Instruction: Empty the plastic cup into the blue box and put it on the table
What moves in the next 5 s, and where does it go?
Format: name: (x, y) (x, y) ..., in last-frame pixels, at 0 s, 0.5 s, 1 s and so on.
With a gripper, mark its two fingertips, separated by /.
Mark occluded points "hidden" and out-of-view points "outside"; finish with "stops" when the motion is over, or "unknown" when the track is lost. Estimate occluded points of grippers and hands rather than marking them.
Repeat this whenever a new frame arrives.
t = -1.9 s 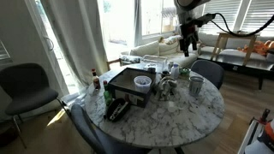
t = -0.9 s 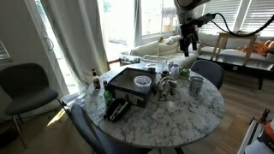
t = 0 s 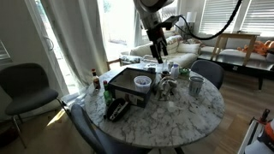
translucent plastic cup: (143, 86) (143, 86) (143, 86) (143, 86) (143, 86) (143, 86) (142, 86) (141, 86) (142, 79) (141, 69) (138, 64)
small wrapped snacks: (143, 83) (143, 83) (143, 83) (143, 83) (143, 83) (143, 83) (142, 84) (141, 85) (141, 78) (140, 68) (138, 63)
gripper: (166, 55)/(162, 63) (152, 64)/(149, 71) (148, 65)/(145, 72) (140, 72)/(138, 78) (138, 79)/(136, 85) (137, 85)/(133, 90) (137, 85)/(135, 86) (137, 82)/(137, 82) (140, 72)/(140, 73) (143, 58)/(143, 58) (143, 52)/(143, 52)

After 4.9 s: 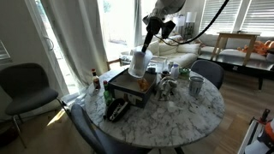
translucent plastic cup: (140, 63) (134, 66) (132, 67) (130, 68) (130, 70) (130, 70) (131, 65) (131, 63) (130, 63) (126, 65) (125, 67)
small wrapped snacks: (140, 62) (135, 65) (133, 66) (131, 68) (131, 70) (131, 71) (134, 67) (141, 79) (143, 84) stops
gripper: (144, 52)/(144, 52) (139, 55)/(139, 55) (135, 57)/(135, 57) (136, 59)/(136, 58) (136, 62)/(136, 61) (135, 61)/(135, 61) (138, 57)/(139, 56) (138, 56)/(139, 56) (138, 56)/(138, 56) (133, 57)/(134, 56) (130, 57)/(131, 57)

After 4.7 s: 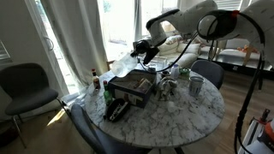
translucent plastic cup: (125, 66) (125, 68) (125, 69) (125, 71) (123, 67) (127, 64) (146, 66) (166, 67) (180, 69) (180, 77) (180, 83)
gripper: (132, 57)/(132, 56) (130, 58)/(130, 58) (128, 61)/(128, 61) (130, 62)/(130, 62) (127, 59)/(127, 59) (127, 58)/(126, 58) (146, 61)/(145, 61) (166, 58)/(166, 58) (175, 61)/(175, 62) (177, 70)/(176, 70) (173, 76)/(172, 76)

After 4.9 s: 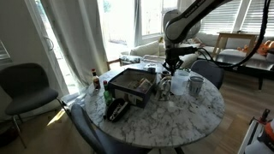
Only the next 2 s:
gripper: (173, 75)/(173, 75) (173, 77)/(173, 77) (171, 78)/(169, 78) (170, 74)/(161, 76) (171, 66)/(160, 71)

